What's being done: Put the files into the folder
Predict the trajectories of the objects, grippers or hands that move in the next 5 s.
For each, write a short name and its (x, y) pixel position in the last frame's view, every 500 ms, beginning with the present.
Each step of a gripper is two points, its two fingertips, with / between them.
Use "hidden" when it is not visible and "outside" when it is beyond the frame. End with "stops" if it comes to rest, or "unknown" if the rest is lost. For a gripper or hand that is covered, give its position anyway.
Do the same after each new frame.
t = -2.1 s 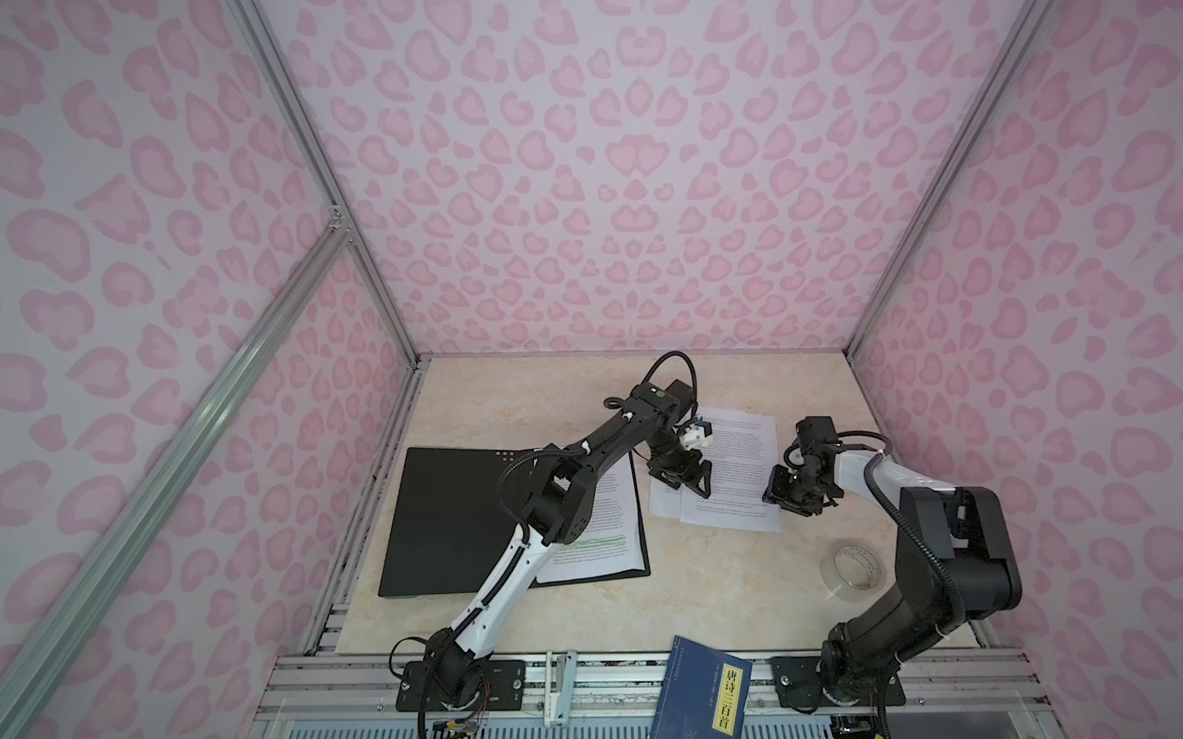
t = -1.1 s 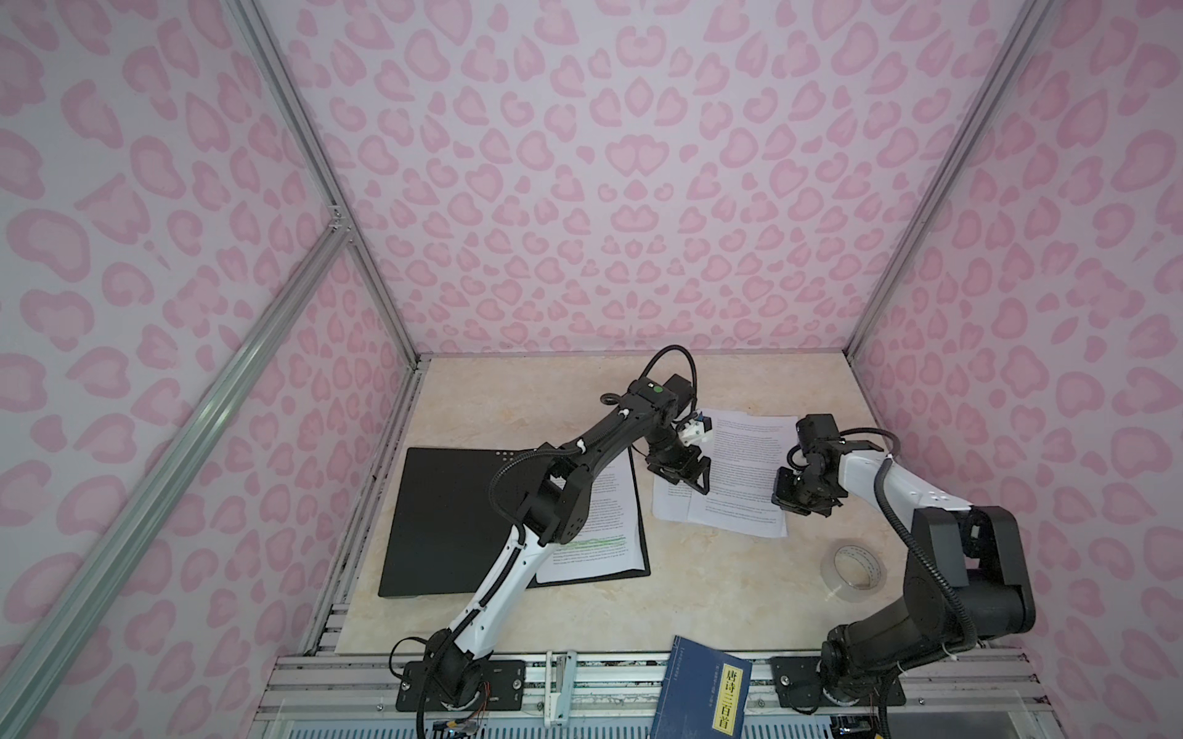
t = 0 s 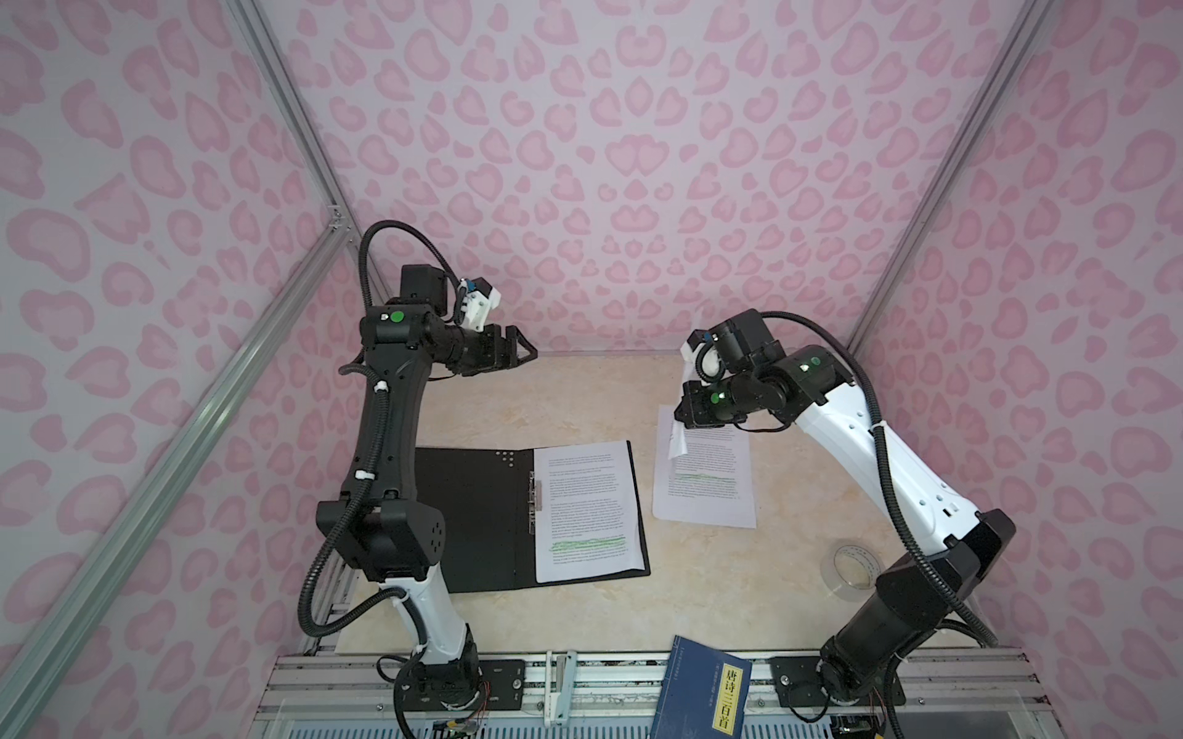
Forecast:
plain printed sheet: (686, 401) (619, 450) (601, 484) (598, 493) (595, 501) (591, 503) stops
robot's left gripper: (505, 361)/(537, 355) (493, 364)/(523, 354) (499, 372)/(527, 361) (501, 378)/(529, 366) (502, 378)/(529, 366) (502, 380)/(530, 367) (504, 381)/(531, 369) (506, 381)/(533, 369) (549, 426)/(576, 422) (580, 476)/(604, 480) (586, 501)/(609, 507)
robot's right gripper: (677, 416)/(678, 416) (630, 466)/(632, 466) (636, 491)/(638, 491) (632, 507)/(635, 508) (634, 520)/(638, 520) (637, 524)/(640, 524) (631, 527)/(634, 527) (630, 533)/(642, 531) (633, 527)/(638, 526) (634, 542)/(636, 542) (634, 553)/(636, 553)

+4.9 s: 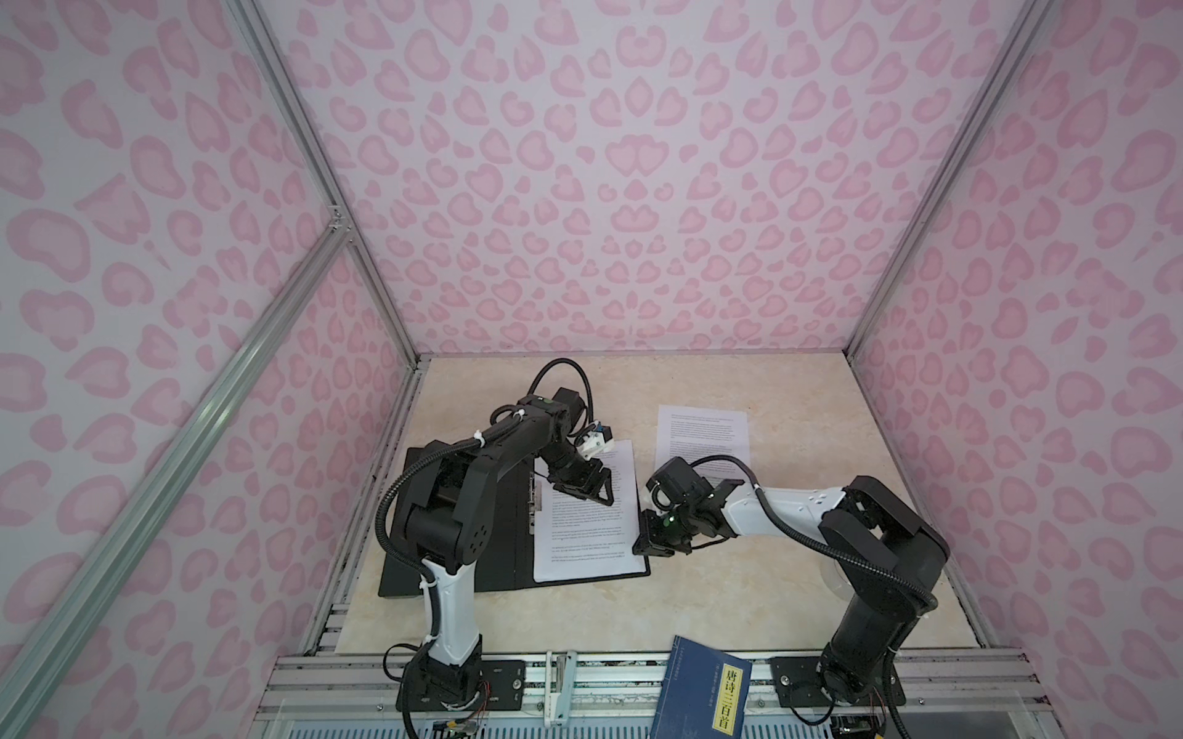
robot's left gripper: (587, 498)/(611, 503) (583, 507)/(606, 512) (581, 511)/(604, 516) (581, 510)/(604, 515) (581, 510)/(604, 515) (580, 510)/(604, 515) (580, 510)/(604, 515) (580, 487)/(608, 494) (540, 463)/(575, 467) (521, 482)/(555, 478) (525, 486)/(556, 481)
robot's right gripper: (634, 550)/(635, 551) (635, 553)/(637, 554) (633, 536)/(635, 537) (630, 546)/(632, 546) (631, 559)/(634, 559) (631, 561)/(633, 562) (643, 570)/(645, 570) (650, 509)/(655, 511) (645, 464)/(653, 466) (636, 458)/(644, 460) (625, 448)/(632, 450)

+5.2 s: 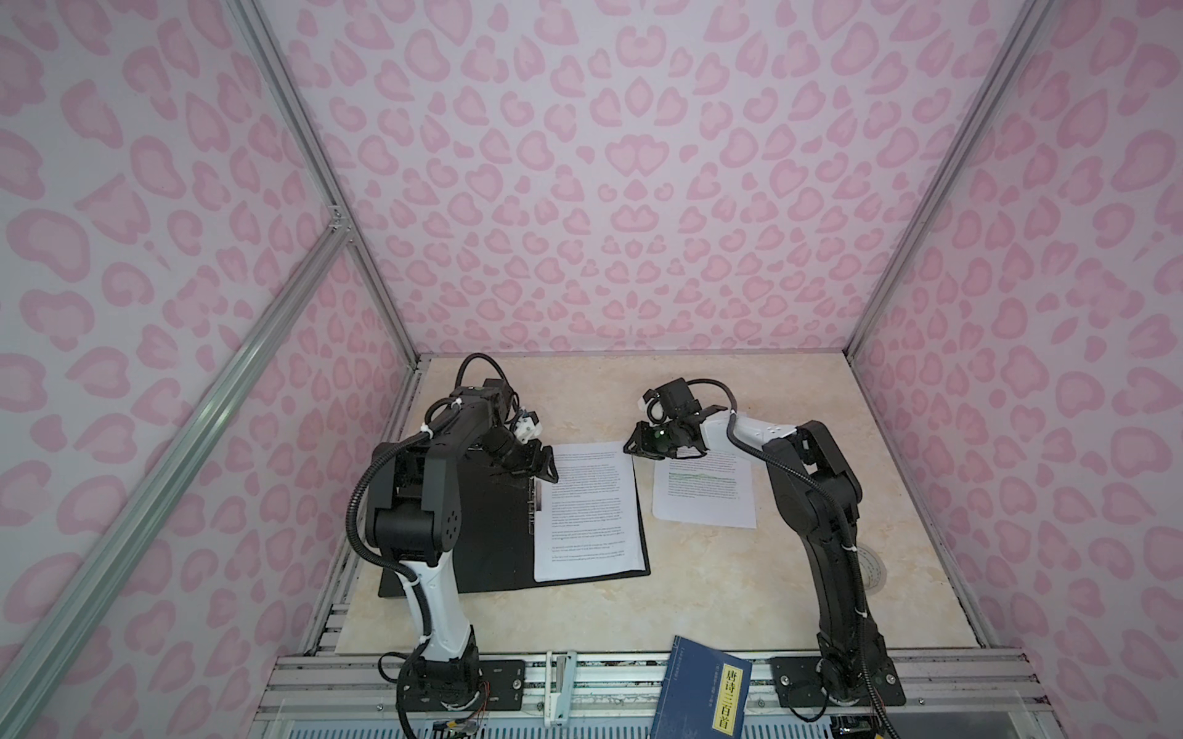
robot's left gripper: (526, 486)/(556, 480) (525, 482)/(555, 478) (522, 447)/(552, 446) (520, 442)/(550, 440) (517, 454)/(546, 450) (515, 453)/(544, 450) (511, 437)/(541, 435) (592, 424)/(621, 438) (649, 468)/(674, 486) (647, 486)/(673, 503) (650, 492)/(675, 508)
robot's right gripper: (624, 450)/(631, 451) (626, 448)/(634, 449) (596, 415)/(604, 415) (575, 433)/(582, 431) (573, 441)/(580, 440) (571, 443)/(577, 442) (578, 415)/(587, 413) (689, 406)/(703, 407) (753, 480)/(771, 485) (748, 520)/(766, 526) (745, 522)/(762, 530)

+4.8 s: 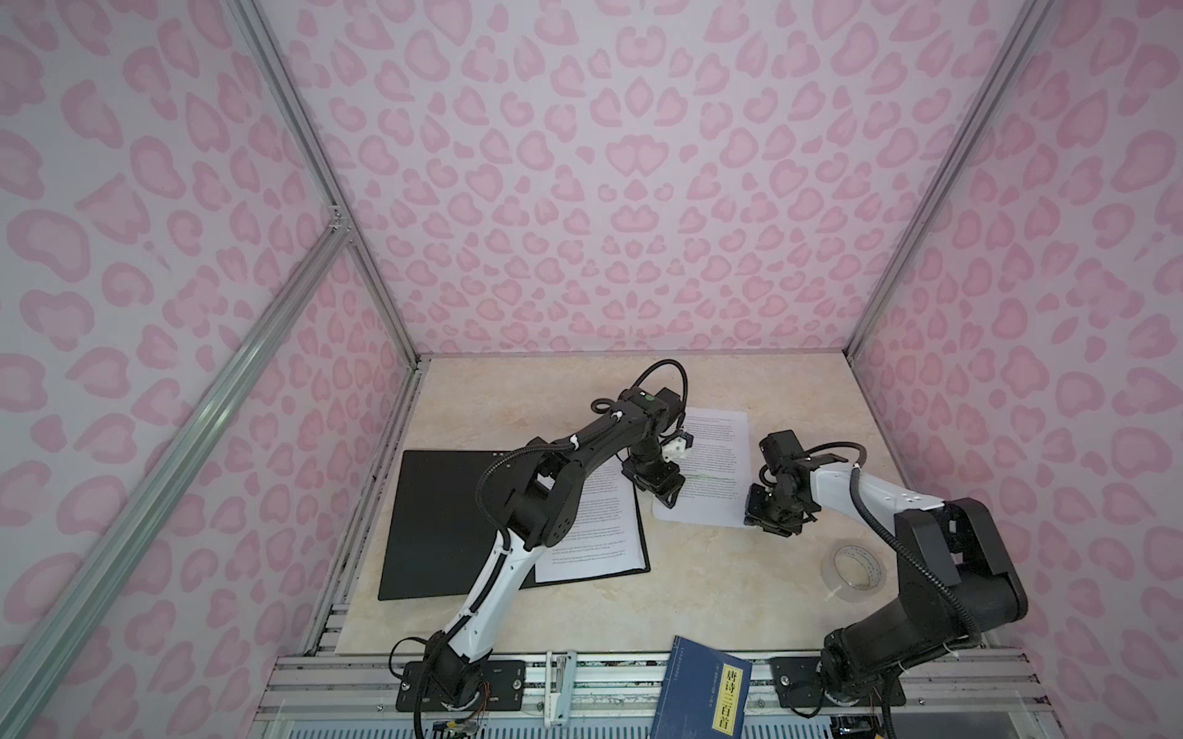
robot's left gripper: (647, 490)/(673, 506) (651, 493)/(676, 509) (651, 493)/(676, 509) (658, 498)/(683, 512) (662, 509)/(687, 521) (660, 491)/(685, 507) (666, 495)/(690, 509) (670, 499)/(694, 512) (672, 502)/(696, 514) (674, 503)/(697, 515) (652, 439)/(677, 450)
robot's right gripper: (746, 522)/(764, 529) (739, 514)/(752, 522) (739, 510)/(751, 520) (742, 515)/(756, 526) (758, 520)/(776, 531) (763, 533)/(781, 544) (754, 529)/(769, 542) (748, 522)/(760, 536) (752, 517)/(761, 528) (758, 523)/(761, 527) (762, 498)/(762, 498)

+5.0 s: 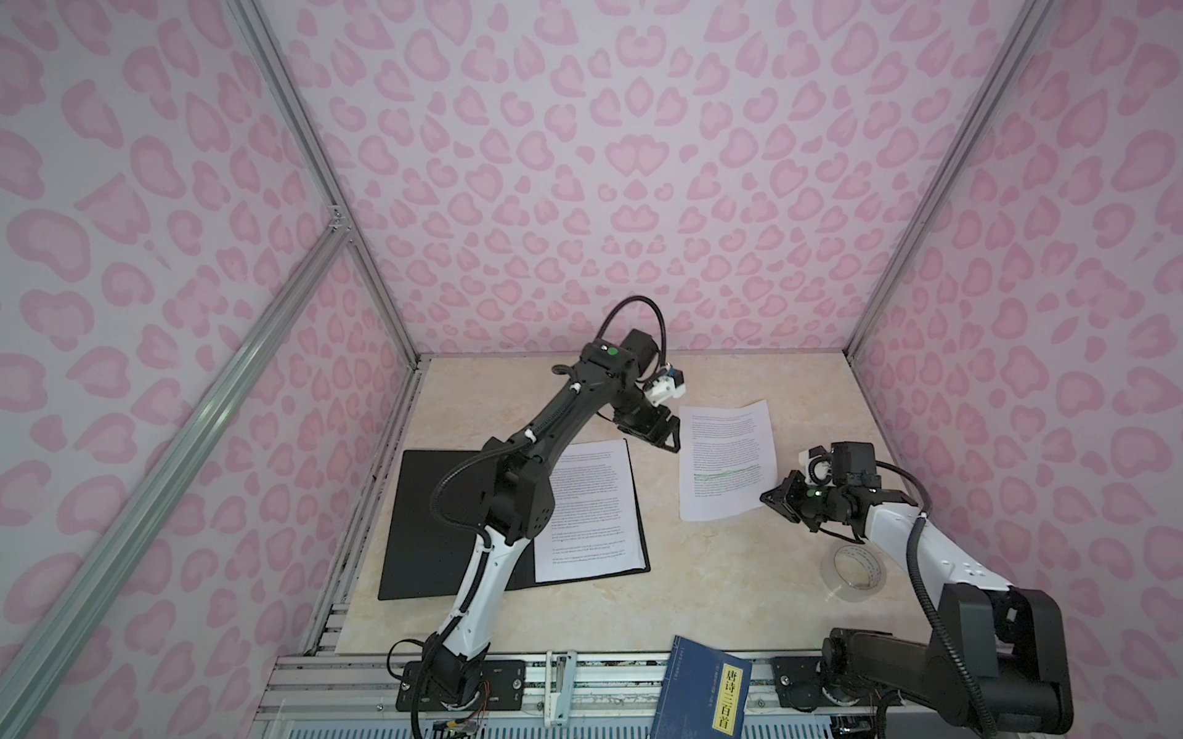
printed sheet with green highlight: (726, 460) (693, 436) (632, 432) (602, 455) (609, 482) (599, 495) (588, 502) stops
robot's left gripper: (652, 439)/(677, 450) (547, 383)/(577, 382) (490, 385)/(517, 374) (494, 396)/(520, 383) (496, 397)/(521, 384) (501, 402)/(525, 388) (503, 402)/(527, 389) (508, 405)/(532, 392) (512, 406)/(536, 393) (514, 408)/(539, 397) (520, 416)/(544, 406)
robot's right gripper: (762, 498)/(762, 498) (720, 437)/(720, 438) (634, 426)/(634, 426) (628, 485)/(629, 485) (635, 508)/(636, 508) (633, 529)/(633, 529) (618, 534)/(620, 534) (610, 541)/(622, 547) (620, 549)/(637, 553) (643, 541)/(652, 543) (631, 553)/(637, 553)

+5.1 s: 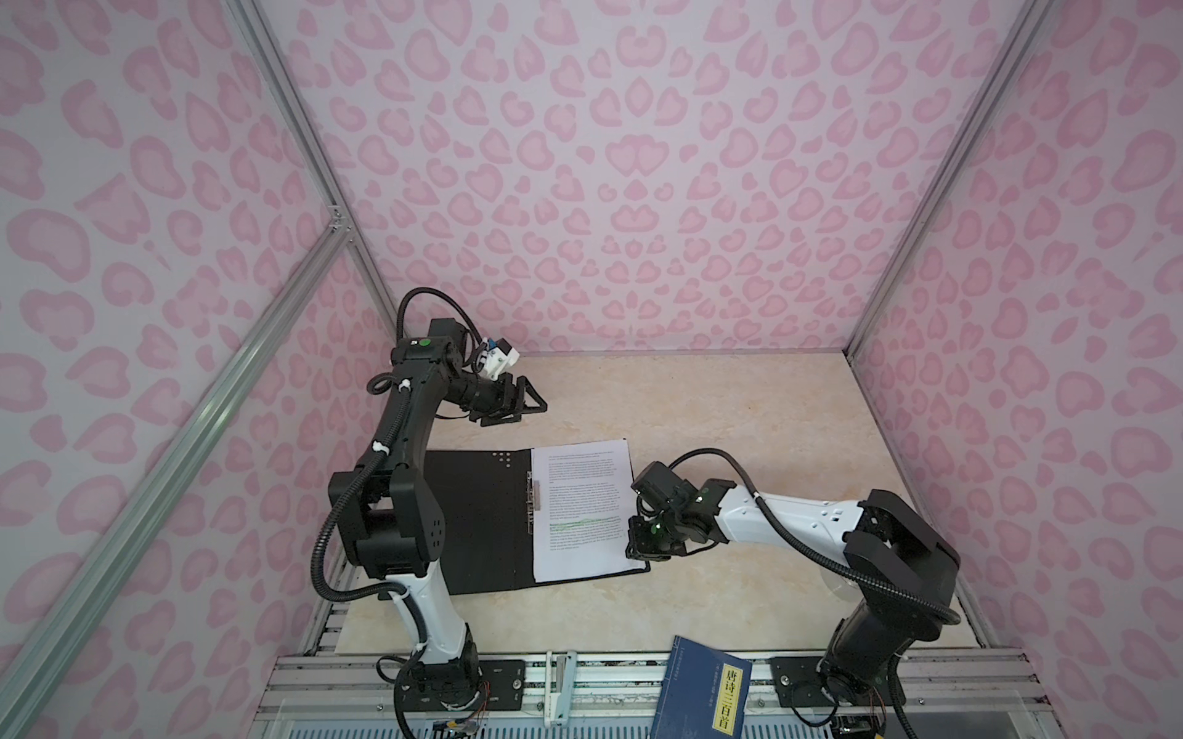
robot's left gripper: (522, 417)/(546, 408) (524, 421)/(549, 412) (527, 426)/(551, 418) (526, 432)/(551, 424) (521, 447)/(548, 441) (518, 466)/(545, 460) stops
robot's right gripper: (627, 553)/(633, 554) (627, 558)/(634, 557) (629, 561)/(637, 560) (631, 562)/(639, 561) (634, 502)/(645, 503) (630, 470)/(639, 472) (623, 463)/(633, 465) stops

